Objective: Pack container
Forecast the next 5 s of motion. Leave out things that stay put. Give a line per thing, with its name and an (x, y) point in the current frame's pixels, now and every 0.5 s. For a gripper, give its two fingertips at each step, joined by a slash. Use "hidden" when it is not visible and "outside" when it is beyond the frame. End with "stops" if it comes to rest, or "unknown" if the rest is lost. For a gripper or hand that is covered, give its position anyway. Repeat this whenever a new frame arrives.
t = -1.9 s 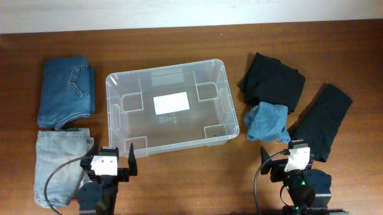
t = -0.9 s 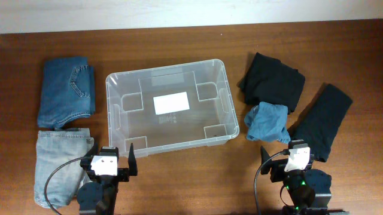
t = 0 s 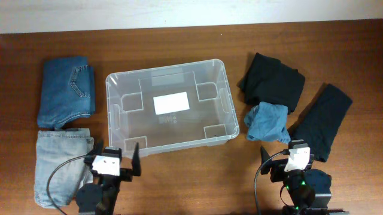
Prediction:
dark blue folded jeans: (66, 92) (66, 92) (66, 92) (66, 92) (66, 92) (66, 92) (67, 91) (72, 94) (44, 61) (152, 51) (195, 94)
robot's left gripper: (104, 140)/(136, 143) (86, 130)/(120, 125) (46, 104)/(78, 87) (17, 138)/(38, 116) (22, 130)/(42, 110) (34, 106)/(50, 90) (52, 103)/(60, 96) (58, 103)/(61, 100) (27, 70)/(33, 66) (130, 52)/(138, 50) (187, 104)/(195, 101)

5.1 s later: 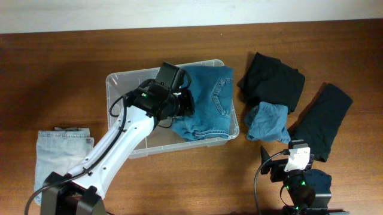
dark blue folded jeans: (204, 103) (184, 104) (160, 112) (138, 114) (122, 115) (117, 117) (117, 117) (119, 115) (125, 110) (132, 105) (134, 103)
clear plastic bin: (172, 107) (169, 105) (160, 106) (143, 107) (133, 106) (132, 106) (132, 106) (135, 105) (142, 103) (150, 101) (152, 100)
robot's left gripper: (184, 105)/(192, 103) (159, 106)/(167, 102) (139, 122)/(147, 119) (123, 121)/(131, 118) (95, 125)/(120, 115) (104, 98)/(114, 95) (121, 118)/(130, 116) (86, 95)/(109, 88) (66, 111)/(78, 103) (94, 85)/(95, 85) (89, 86)/(109, 81)

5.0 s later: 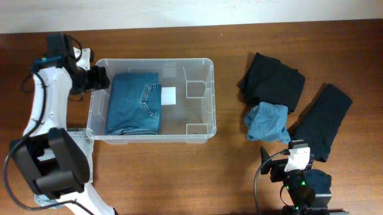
light blue folded jeans: (63, 165) (63, 165) (63, 165) (64, 165) (65, 165) (69, 163) (66, 157) (61, 151) (57, 145) (56, 141) (56, 141)
robot's left gripper: (89, 86)/(109, 81) (36, 129)/(55, 118) (20, 169)/(44, 143) (31, 177)/(47, 154) (42, 172)/(49, 161) (54, 138)/(60, 132) (68, 151)/(76, 146) (61, 146)/(72, 138) (50, 133)/(57, 121) (58, 132)/(66, 119) (54, 154)/(63, 145)

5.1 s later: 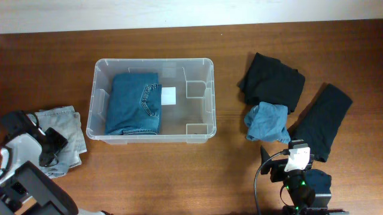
light blue folded jeans: (56, 142) (59, 137) (64, 132) (64, 132) (64, 132) (65, 131) (68, 131) (67, 130) (38, 107) (113, 76) (173, 71)
robot's left gripper: (54, 154)/(62, 144) (54, 141)/(58, 128) (65, 146)/(75, 130) (22, 166)/(37, 141) (43, 154)/(56, 136) (50, 144)/(56, 134) (57, 139)/(57, 139) (60, 141)/(61, 140) (23, 100)/(24, 100) (101, 70)/(102, 69) (186, 64)/(187, 63)

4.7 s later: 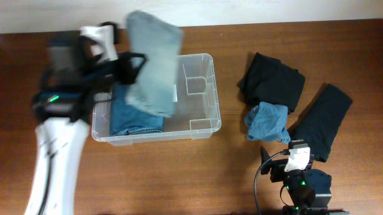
light blue folded jeans: (154, 64) (190, 78) (196, 75) (196, 77) (191, 89) (179, 91) (181, 86) (189, 86) (193, 90) (191, 91) (189, 93)
robot's left gripper: (145, 57)/(146, 56) (191, 70)/(192, 69) (179, 79)/(180, 79) (190, 61)/(191, 61) (178, 85)/(179, 85) (165, 83)/(166, 82) (165, 86)/(166, 86) (183, 82)/(184, 81) (184, 88)/(185, 88) (159, 88)/(179, 80) (163, 93)/(180, 97)

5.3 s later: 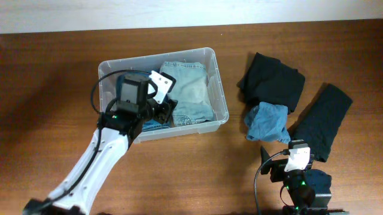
light blue folded jeans: (187, 93) (186, 95) (186, 95) (186, 96) (186, 96) (186, 96) (186, 97) (186, 98) (185, 100) stops
robot's left gripper: (161, 94)/(176, 102) (160, 108)/(170, 113) (167, 72)/(179, 79) (173, 102)/(182, 107) (185, 78)/(195, 85) (190, 116)/(198, 123) (191, 89)/(201, 96) (179, 75)/(188, 81) (175, 82)/(184, 87) (54, 34)/(101, 30) (4, 77)/(52, 61)
robot's right gripper: (263, 148)/(292, 144) (263, 148)/(292, 144) (263, 148)/(292, 144) (263, 148)/(292, 144) (263, 148)/(292, 144) (263, 148)/(292, 144) (263, 148)/(292, 144) (263, 148)/(292, 144) (263, 148)/(292, 144) (263, 148)/(292, 144) (270, 147)/(301, 145)

